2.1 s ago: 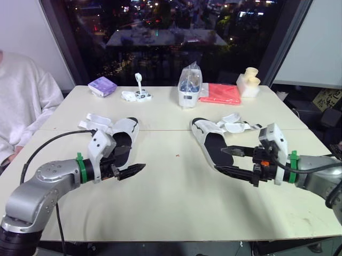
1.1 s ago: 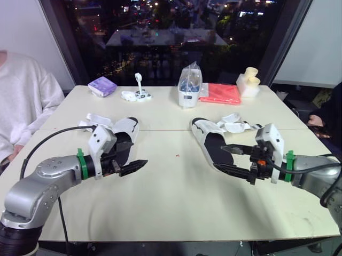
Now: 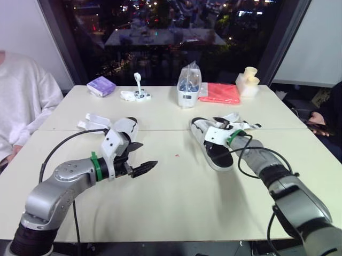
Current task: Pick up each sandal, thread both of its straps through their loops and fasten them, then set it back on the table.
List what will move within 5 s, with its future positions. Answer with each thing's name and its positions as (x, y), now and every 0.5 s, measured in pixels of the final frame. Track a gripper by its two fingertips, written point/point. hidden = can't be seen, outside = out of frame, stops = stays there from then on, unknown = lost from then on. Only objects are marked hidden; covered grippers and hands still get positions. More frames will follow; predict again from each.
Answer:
white and black sandal: (215, 140) (213, 139) (211, 147) (198, 178) (197, 179) (195, 181) stops
left gripper: (143, 145)/(158, 162) (143, 144)/(158, 161) (143, 138)/(158, 154) (146, 138)/(161, 154) (152, 150)/(162, 161) (157, 162)/(163, 169) (162, 173)/(164, 175) (166, 177)/(167, 179) (170, 180)/(171, 183) (175, 184)/(175, 187) (177, 185)/(177, 189)
right gripper: (213, 118)/(209, 132) (201, 122)/(203, 130) (193, 137)/(196, 143) (181, 178)/(185, 181) (191, 170)/(195, 181) (201, 161)/(206, 181) (207, 153)/(212, 179) (199, 146)/(204, 167) (191, 139)/(196, 156) (184, 131)/(189, 144) (182, 134)/(186, 142)

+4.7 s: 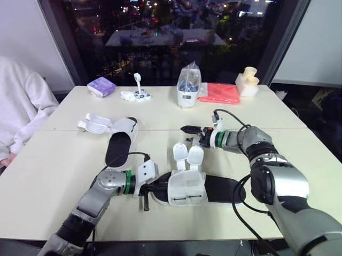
white and black sandal: (195, 183) (196, 183) (197, 184) (197, 189) (198, 190) (198, 190) (198, 190) (198, 188) (199, 185) stops
left gripper: (176, 185)/(176, 188) (177, 186)/(177, 189) (178, 187)/(178, 190) (176, 191)/(176, 194) (176, 191)/(176, 195) (177, 191)/(177, 195) (177, 192)/(177, 195) (178, 192)/(178, 195) stops
right gripper: (181, 129)/(185, 140) (184, 138)/(187, 144) (186, 157)/(188, 159) (194, 208)/(192, 204) (228, 234)/(212, 207) (217, 236)/(213, 210) (192, 229)/(195, 218) (190, 201)/(192, 201) (191, 174)/(193, 175) (190, 169)/(193, 170) (194, 173)/(196, 174)

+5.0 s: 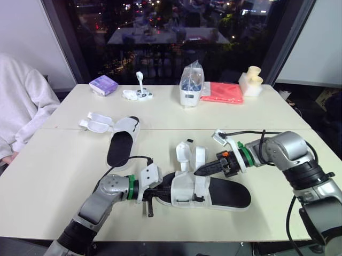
left gripper: (180, 191)/(180, 194) (180, 191)/(180, 194) (180, 191)/(180, 194) (181, 191)/(181, 195) (181, 191)/(181, 195) (181, 193)/(181, 196) (182, 194)/(182, 198) (182, 197)/(182, 200) stops
right gripper: (194, 173)/(196, 174) (192, 185)/(194, 186) (200, 206)/(203, 198) (209, 227)/(212, 210) (190, 220)/(198, 207) (196, 229)/(200, 225) (205, 240)/(207, 239) (218, 252)/(219, 250) (212, 224)/(214, 222) (204, 193)/(205, 192) (198, 184)/(202, 173)

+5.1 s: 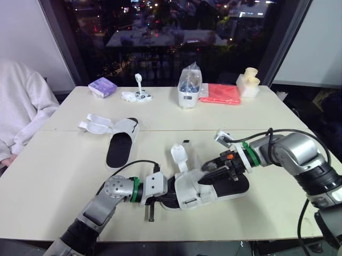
right gripper: (197, 182)/(201, 169) (193, 156)/(201, 149) (186, 163)/(191, 159) (187, 159)/(189, 158) (189, 147)/(191, 146) (189, 151)/(191, 149) (189, 161)/(194, 158) (191, 162)/(199, 156) (191, 156)/(200, 147) (177, 160)/(187, 154) (158, 156)/(163, 154)

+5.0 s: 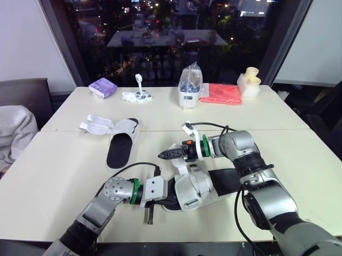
white and black sandal: (201, 185) (200, 183) (200, 183) (201, 185) (202, 188) (203, 190) (204, 191) (204, 191) (204, 191) (204, 190) (205, 188)
right gripper: (158, 156)/(163, 154) (156, 143)/(160, 143) (159, 138)/(161, 139) (175, 155)/(178, 155) (194, 188)/(192, 181) (212, 224)/(204, 207) (216, 244)/(207, 210) (212, 237)/(211, 212) (194, 235)/(200, 218) (191, 211)/(193, 211) (184, 175)/(186, 175)

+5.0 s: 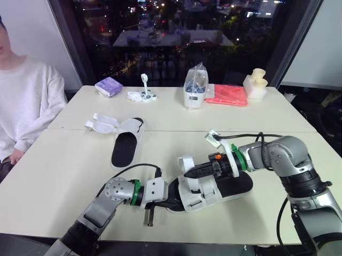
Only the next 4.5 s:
white and black sandal: (205, 188) (205, 189) (206, 189) (208, 191) (210, 191) (211, 192) (211, 192) (210, 192) stops
right gripper: (184, 175)/(186, 175) (181, 184)/(183, 184) (184, 187)/(186, 187) (187, 194)/(189, 194) (191, 218)/(194, 191) (212, 213)/(209, 186) (210, 218)/(213, 192) (211, 217)/(215, 192) (204, 229)/(209, 204) (195, 228)/(201, 204)

